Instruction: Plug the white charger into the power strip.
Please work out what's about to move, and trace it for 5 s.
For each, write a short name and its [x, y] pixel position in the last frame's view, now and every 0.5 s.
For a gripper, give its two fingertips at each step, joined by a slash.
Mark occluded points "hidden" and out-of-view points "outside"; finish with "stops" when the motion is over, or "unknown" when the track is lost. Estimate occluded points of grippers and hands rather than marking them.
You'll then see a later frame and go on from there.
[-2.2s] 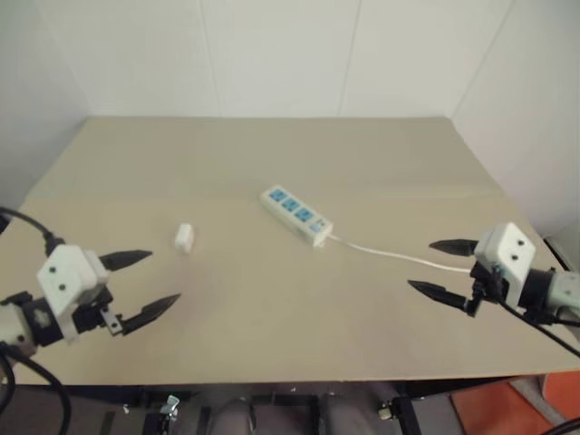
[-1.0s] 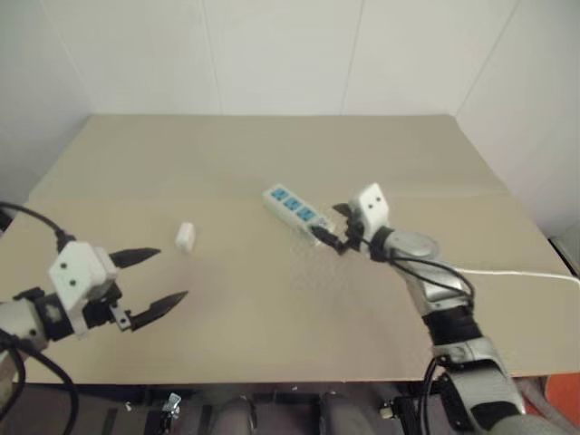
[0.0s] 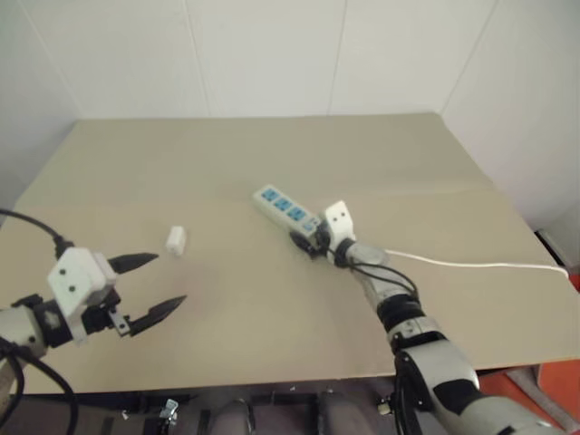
white power strip with blue sockets: [289, 215] [283, 229] [272, 263] [261, 299] [256, 299] [257, 295] [258, 292] stops
white charger: [176, 241] [176, 241] [176, 241] [173, 241] [168, 240] [168, 240] [168, 240] [156, 238] [158, 252] [166, 272] [162, 275]
left gripper: [159, 256]/[188, 295] [159, 255]/[187, 295] [161, 250]/[189, 291] [164, 226]/[184, 254] [160, 194]/[173, 196] [147, 227]/[188, 222] [154, 239]/[181, 236] [147, 237]/[164, 239] [151, 250]/[163, 257] [160, 271]/[171, 285] [153, 270]/[173, 286]
right gripper: [314, 220]/[290, 232] [316, 228]/[292, 250] [308, 253]/[292, 285] [294, 279]/[288, 317] [290, 279]/[284, 317] [291, 277]/[284, 315] stops

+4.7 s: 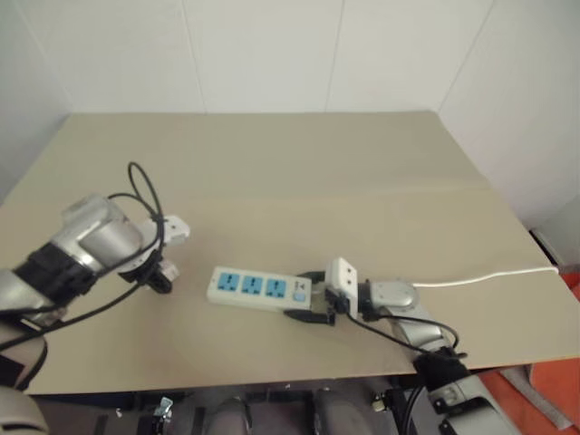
white power strip with blue sockets: [259, 289] [260, 290] [259, 293] [260, 293] [260, 293] [260, 293] [261, 297] [259, 305] stops
white charger: [164, 274] [160, 276] [160, 276] [160, 276] [160, 276] [168, 270] [220, 225] [273, 188] [278, 240] [282, 286] [279, 295]
left gripper: [159, 275]/[169, 293] [149, 267]/[176, 282] [149, 270]/[181, 289] [149, 271]/[180, 290] [149, 271]/[181, 290] [163, 263]/[186, 275] [221, 213]/[236, 223] [276, 168]/[288, 184] [285, 223]/[291, 242] [293, 273]/[294, 293] [290, 283]/[291, 302]
right gripper: [295, 276]/[283, 312] [295, 277]/[284, 313] [295, 281]/[283, 316] [296, 281]/[283, 317] [296, 282]/[283, 317] [297, 282]/[283, 317] [297, 283]/[285, 320] stops

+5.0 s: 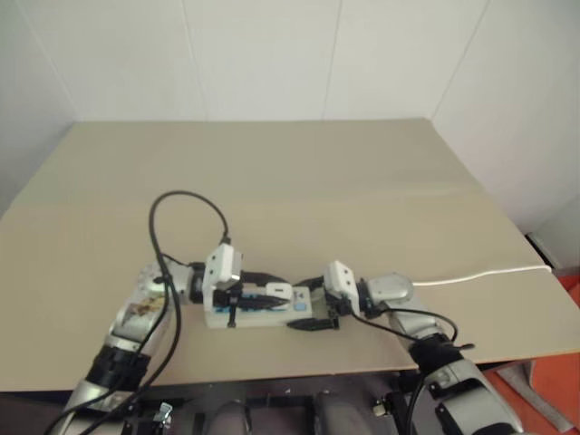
white charger: [279, 295] [281, 295] [279, 298] [276, 300] [272, 302] [270, 303] [271, 302] [274, 301] [280, 301] [284, 299] [285, 298]
left gripper: [290, 283]/[291, 302] [291, 283]/[292, 302] [289, 286]/[290, 305] [285, 289]/[287, 308] [281, 291]/[283, 309] [279, 291]/[281, 310] [262, 285]/[263, 313] [243, 278]/[241, 317] [214, 252]/[214, 296] [183, 261]/[189, 304] [166, 270]/[173, 314]
right gripper: [293, 285]/[286, 324] [293, 285]/[286, 324] [292, 286]/[285, 325] [291, 286]/[285, 325] [289, 287]/[283, 326] [287, 287]/[281, 327] [288, 287]/[283, 326] [290, 286]/[285, 325] [295, 285]/[293, 325] [361, 279]/[355, 319] [393, 272]/[387, 312]

